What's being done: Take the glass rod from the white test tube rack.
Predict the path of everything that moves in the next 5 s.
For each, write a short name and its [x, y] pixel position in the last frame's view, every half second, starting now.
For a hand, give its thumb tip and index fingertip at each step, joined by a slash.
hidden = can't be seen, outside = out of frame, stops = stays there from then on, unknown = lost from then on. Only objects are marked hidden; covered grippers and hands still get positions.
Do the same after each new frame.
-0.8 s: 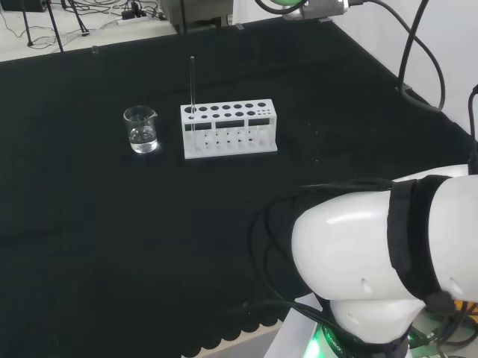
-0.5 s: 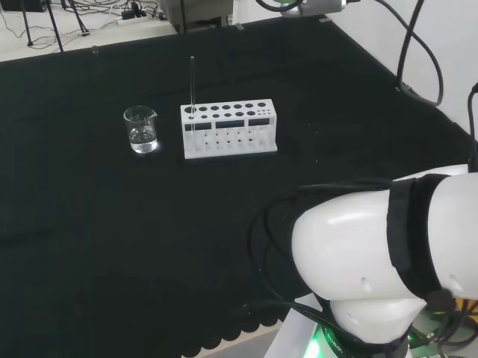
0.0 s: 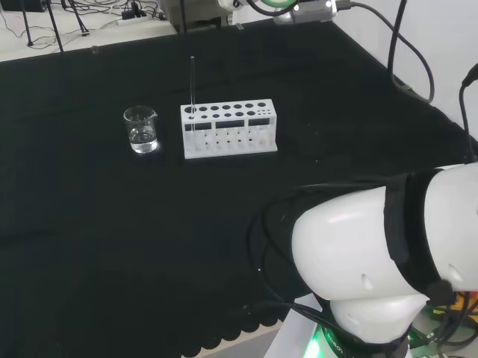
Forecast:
five-fingered robot hand: [226, 5]/[233, 0] outside outside [176, 16]/[177, 0] [177, 24]/[177, 0] [182, 45]/[180, 18] [186, 63]/[185, 35] [188, 72]/[189, 48] [190, 75]/[190, 56] [190, 74]/[190, 61] [190, 75]/[188, 62]

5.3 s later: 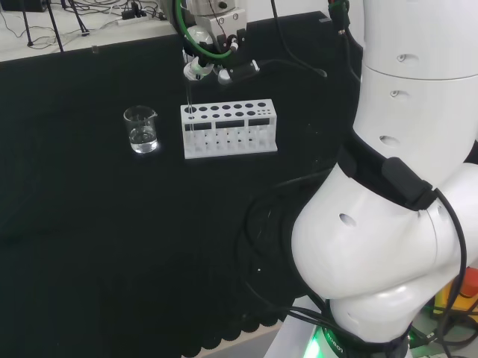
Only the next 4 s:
clear glass rod: [190, 102] [192, 103] [193, 103] [193, 103] [191, 102] [189, 87] [187, 72] [178, 57] [170, 44]
five-fingered robot hand: [190, 76]/[187, 63] [192, 75]/[187, 69] [194, 74]/[187, 74] [195, 73]/[187, 75] [192, 73]/[184, 75] [190, 59]/[182, 60] [188, 45]/[181, 45] [179, 24]/[172, 24] [173, 7]/[165, 7]

